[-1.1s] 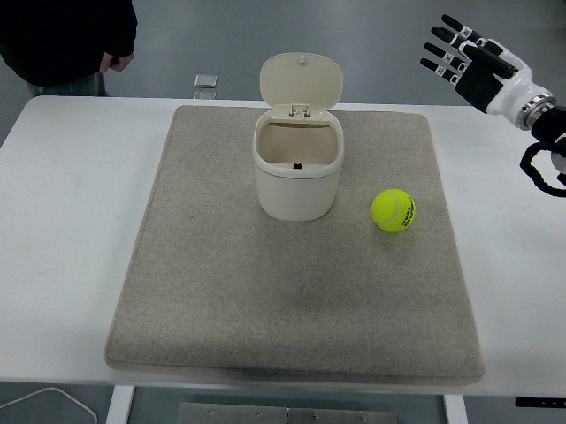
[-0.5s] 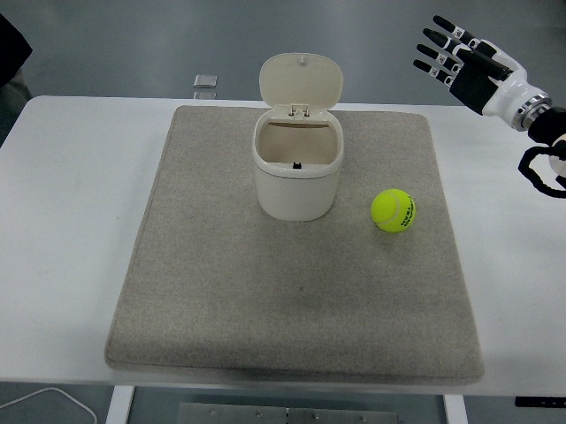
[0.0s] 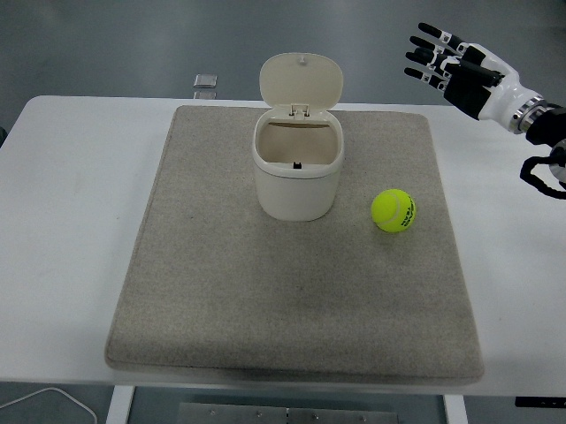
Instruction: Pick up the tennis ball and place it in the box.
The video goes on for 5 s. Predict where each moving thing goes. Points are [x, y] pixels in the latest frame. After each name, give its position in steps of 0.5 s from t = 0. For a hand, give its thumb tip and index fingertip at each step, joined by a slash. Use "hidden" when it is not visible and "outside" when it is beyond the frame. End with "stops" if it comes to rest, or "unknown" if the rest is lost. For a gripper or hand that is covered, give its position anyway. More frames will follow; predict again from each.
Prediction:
black and white robot hand: [446, 67]/[419, 26] [425, 84]/[406, 36] [400, 106]/[392, 57] [399, 148]/[377, 92] [407, 194]/[369, 139] [405, 224]/[366, 172] [402, 236]/[364, 187] [395, 239]/[369, 210] [395, 239]/[370, 207] [402, 245]/[364, 198] [404, 241]/[372, 208]

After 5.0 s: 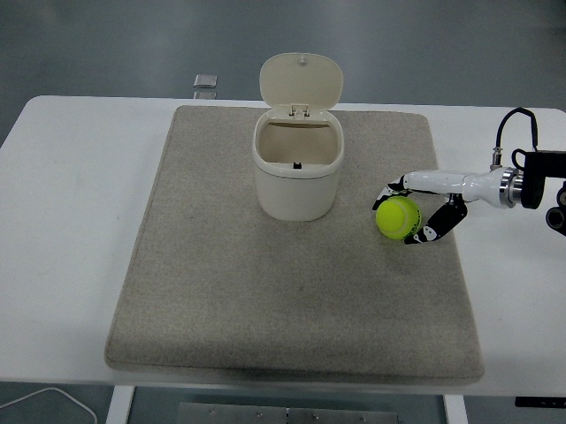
yellow tennis ball: [398, 218] [398, 188] [381, 147] [340, 125] [319, 122] [313, 133] [310, 148] hidden hidden hidden hidden
black and white robot hand: [404, 241]/[372, 208] [403, 213]/[372, 178] [384, 174]/[354, 135] [344, 155]/[311, 113] [322, 152]/[290, 109] [319, 152]/[286, 107] [325, 150]/[288, 100] [338, 146]/[299, 95] [379, 116]/[350, 59] [384, 97]/[385, 56] [440, 89]/[421, 51]

